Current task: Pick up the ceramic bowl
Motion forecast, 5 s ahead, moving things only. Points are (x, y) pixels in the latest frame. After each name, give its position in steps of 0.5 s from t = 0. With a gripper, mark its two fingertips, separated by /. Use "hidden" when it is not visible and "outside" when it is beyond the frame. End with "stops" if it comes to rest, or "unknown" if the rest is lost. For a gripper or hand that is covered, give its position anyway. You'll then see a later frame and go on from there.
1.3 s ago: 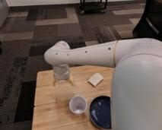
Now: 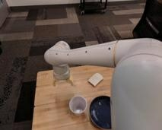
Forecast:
robot's right gripper: (56, 85)/(72, 83) (56, 85)/(72, 83) (56, 85)/(72, 83) (56, 85)/(72, 83) (56, 85)/(72, 83) (56, 85)/(72, 83) (57, 85)/(73, 83) (63, 84)/(78, 84) (72, 87)/(87, 90) (81, 94)/(96, 99) (82, 94)/(97, 100)

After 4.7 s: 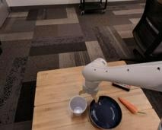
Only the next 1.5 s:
robot's right gripper: (81, 94)/(96, 99) (84, 96)/(99, 102) (90, 99)/(99, 103) (95, 96)/(96, 97)

